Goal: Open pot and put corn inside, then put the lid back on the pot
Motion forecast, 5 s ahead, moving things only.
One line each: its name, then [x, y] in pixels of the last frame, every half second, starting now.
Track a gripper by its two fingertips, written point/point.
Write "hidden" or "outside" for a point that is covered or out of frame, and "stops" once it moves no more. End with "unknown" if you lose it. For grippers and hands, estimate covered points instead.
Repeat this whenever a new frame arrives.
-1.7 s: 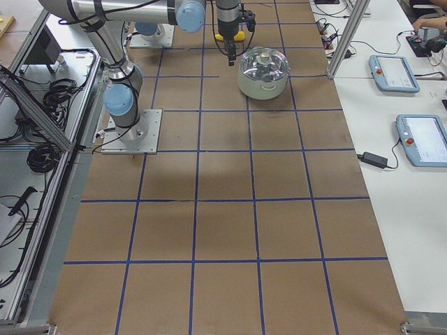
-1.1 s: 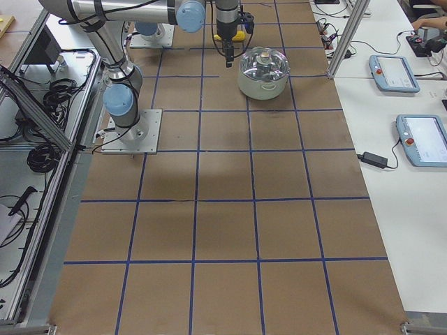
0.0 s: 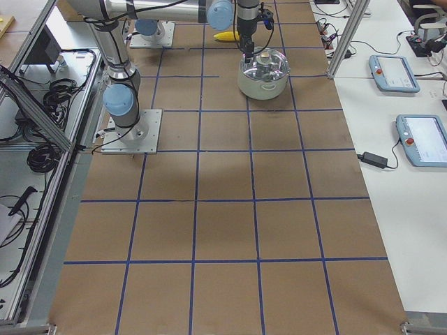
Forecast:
glass pot lid: [264, 64] [264, 64] [264, 64] [264, 64] [264, 64] [264, 64] [265, 63] [267, 59] [269, 55] [266, 54] [259, 55]
robot's left gripper: outside outside outside outside outside outside outside outside outside [241, 7]/[244, 14] [240, 26]/[243, 35]
robot's right gripper: [243, 49]/[248, 63] [255, 47]/[260, 59] [262, 49]/[268, 61] [264, 51]/[270, 63] [263, 52]/[268, 63] [262, 54]/[267, 64] [264, 57]/[267, 63] [268, 51]/[271, 58] [270, 46]/[274, 52] [268, 46]/[272, 53] [259, 46]/[263, 52]

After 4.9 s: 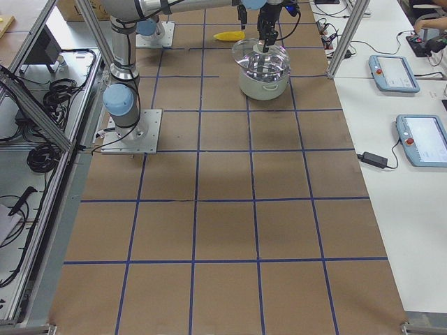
yellow corn cob: [230, 36] [229, 36] [229, 36] [228, 36] [228, 36] [228, 36] [229, 36] [230, 36] [233, 23] [236, 10] [245, 22]
robot's left gripper: [240, 25]/[243, 33] [239, 34]/[240, 42] [239, 32]/[240, 41] [239, 31]/[239, 40] [237, 31]/[236, 39] [236, 32]/[235, 39] [236, 35]/[236, 40] [238, 36]/[238, 38] [241, 18]/[242, 20] [247, 13]/[249, 15] [256, 26]/[258, 28]
robot's right gripper: [260, 46]/[264, 52] [250, 44]/[254, 52] [254, 47]/[257, 54] stops

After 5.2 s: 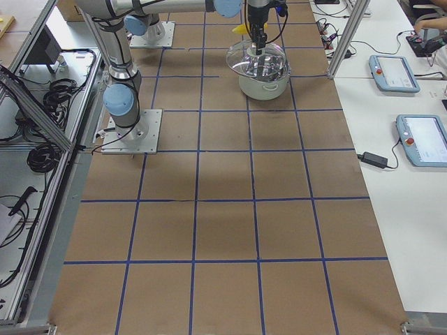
glass pot lid: [253, 57] [252, 57] [252, 57] [253, 57] [255, 56] [263, 54] [266, 55] [266, 56] [266, 57] [267, 59] [268, 61]
yellow corn cob: [249, 28] [253, 39] [257, 51] [262, 66] [268, 73] stops
robot's left gripper: [259, 34]/[262, 36] [264, 46]/[267, 47] [264, 49]/[269, 51] [263, 43]/[272, 47] [264, 30]/[269, 35] [257, 17]/[259, 23] [242, 9]/[242, 17] [240, 1]/[240, 10] outside/[239, 1] outside outside
robot's right gripper: [255, 48]/[259, 55] [255, 48]/[258, 54] [255, 47]/[258, 54] [255, 47]/[258, 53] [257, 47]/[260, 54] [265, 45]/[268, 52] [266, 49]/[269, 55] [265, 49]/[268, 56] [266, 50]/[268, 57] [267, 53]/[270, 60] [268, 54]/[271, 61]

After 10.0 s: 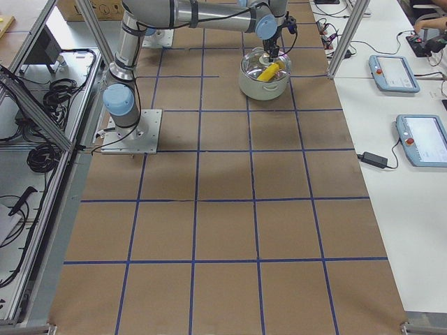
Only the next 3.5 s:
robot's right gripper: [266, 52]/[270, 62] [270, 44]/[275, 55] [276, 42]/[281, 54] [273, 38]/[279, 51] [249, 39]/[254, 53] [233, 41]/[238, 56] [230, 46]/[234, 59] [229, 48]/[233, 62]

